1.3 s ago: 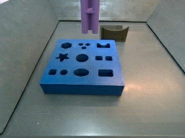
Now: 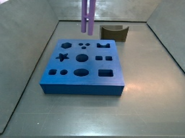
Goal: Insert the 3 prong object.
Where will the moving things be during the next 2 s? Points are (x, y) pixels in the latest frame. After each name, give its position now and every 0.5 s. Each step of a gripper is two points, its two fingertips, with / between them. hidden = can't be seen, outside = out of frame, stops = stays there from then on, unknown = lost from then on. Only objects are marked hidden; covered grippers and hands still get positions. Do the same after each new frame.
purple three-prong peg: (89, 5) (87, 10) (85, 17) (85, 20) (86, 22)
robot gripper: outside (92, 5)/(84, 3) (88, 12)/(84, 9) (87, 16)/(85, 12) (88, 19)/(85, 15)

